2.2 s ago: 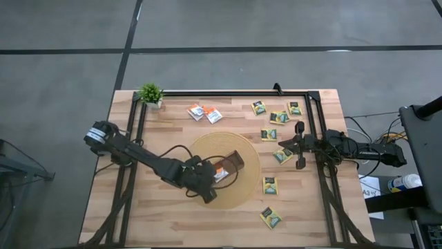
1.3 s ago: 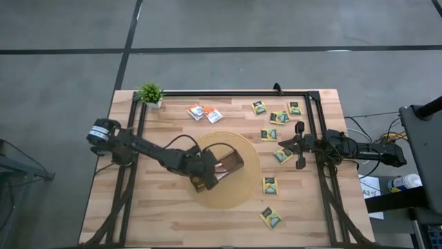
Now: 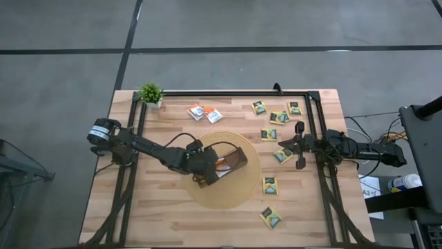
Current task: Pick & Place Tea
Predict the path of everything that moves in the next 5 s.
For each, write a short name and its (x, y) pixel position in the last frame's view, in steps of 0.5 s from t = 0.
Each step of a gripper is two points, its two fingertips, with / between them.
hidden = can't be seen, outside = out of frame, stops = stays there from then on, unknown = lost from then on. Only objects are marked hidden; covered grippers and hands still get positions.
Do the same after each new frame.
robot's left gripper: (216, 157)/(217, 160) (216, 157)/(218, 161) (225, 160)/(226, 164) (216, 128)/(219, 130) (214, 118)/(218, 120) (216, 116)/(219, 118) (210, 113)/(213, 116) (195, 116)/(198, 118) (200, 116)/(201, 120) (196, 109)/(196, 113) (198, 110)/(198, 114)

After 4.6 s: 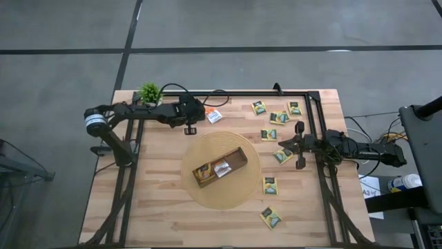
robot's left gripper: (196, 109)/(196, 112) (198, 110)/(198, 114) (198, 110)/(198, 113) (199, 111)/(199, 115) (198, 109)/(198, 113) (197, 110)/(197, 113) (196, 112)/(196, 112) (201, 112)/(201, 112) (204, 116)/(204, 116) (204, 114)/(205, 119) (202, 113)/(203, 120)

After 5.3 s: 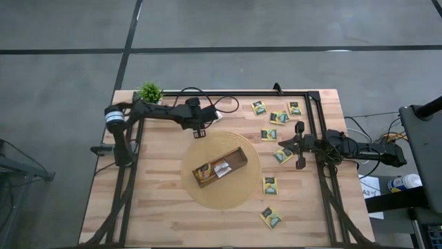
robot's left gripper: (200, 112)/(201, 119) (201, 114)/(202, 116) (203, 113)/(203, 113) (216, 133)/(216, 133) (221, 161)/(221, 161) (223, 163)/(223, 163) (225, 163)/(225, 163) (225, 158)/(225, 158) (221, 158)/(221, 160) (221, 154)/(223, 161) (213, 164)/(212, 172)

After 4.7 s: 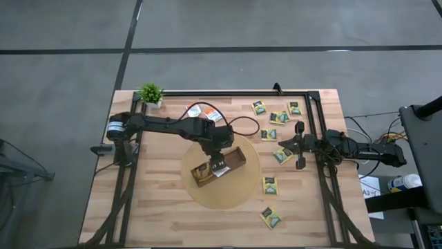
robot's left gripper: (220, 153)/(222, 159) (208, 171)/(206, 179) (201, 175)/(197, 182) (198, 175)/(192, 181) (198, 174)/(192, 176) (196, 174)/(194, 174) (197, 171)/(196, 171) (195, 168)/(194, 168) (197, 168)/(196, 168) (202, 165)/(196, 166) (201, 163)/(195, 166)

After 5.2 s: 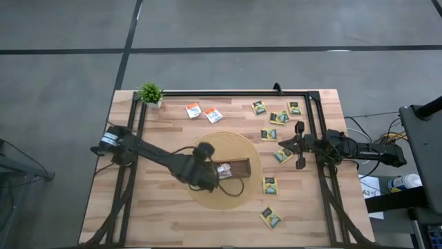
robot's left gripper: (201, 153)/(197, 158) (196, 116)/(198, 121) (196, 114)/(200, 118) (202, 110)/(207, 113) (200, 112)/(205, 115) (198, 110)/(203, 113) (198, 110)/(203, 113) (201, 112)/(202, 113) (200, 112)/(201, 112) (204, 114)/(204, 114) (204, 113)/(205, 113)

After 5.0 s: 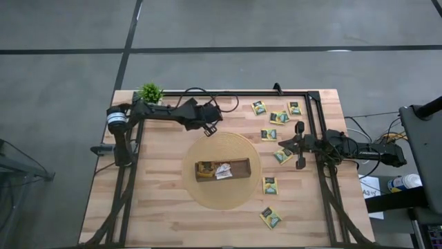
robot's left gripper: (204, 113)/(205, 113) (202, 112)/(202, 112) (202, 113)/(202, 113) (207, 115)/(209, 117) (194, 104)/(204, 113) (191, 105)/(201, 114) (193, 107)/(203, 115) (193, 108)/(202, 114) (198, 113)/(199, 113) (200, 114)/(200, 114) (213, 126)/(213, 126)

